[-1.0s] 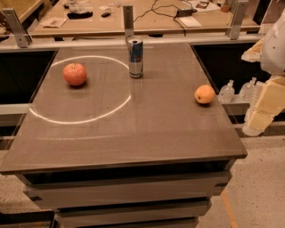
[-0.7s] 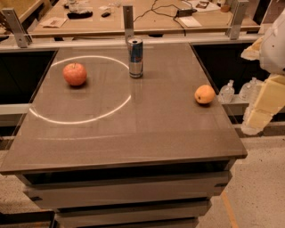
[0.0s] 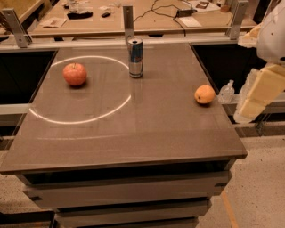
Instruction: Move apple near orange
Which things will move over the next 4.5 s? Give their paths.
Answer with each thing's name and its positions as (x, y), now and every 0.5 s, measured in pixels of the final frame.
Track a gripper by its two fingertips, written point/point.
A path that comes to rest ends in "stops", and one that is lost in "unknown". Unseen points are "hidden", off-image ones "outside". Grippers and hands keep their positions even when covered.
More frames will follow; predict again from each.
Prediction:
robot gripper with yellow fingers: (240, 119)/(240, 42) (222, 103)/(229, 24) (189, 83)/(193, 10) (154, 67)/(155, 1) (120, 58)/(125, 0) (104, 52)/(110, 0) (65, 43)/(73, 0) (30, 45)/(38, 0) (5, 56)/(11, 0) (11, 69)/(11, 0)

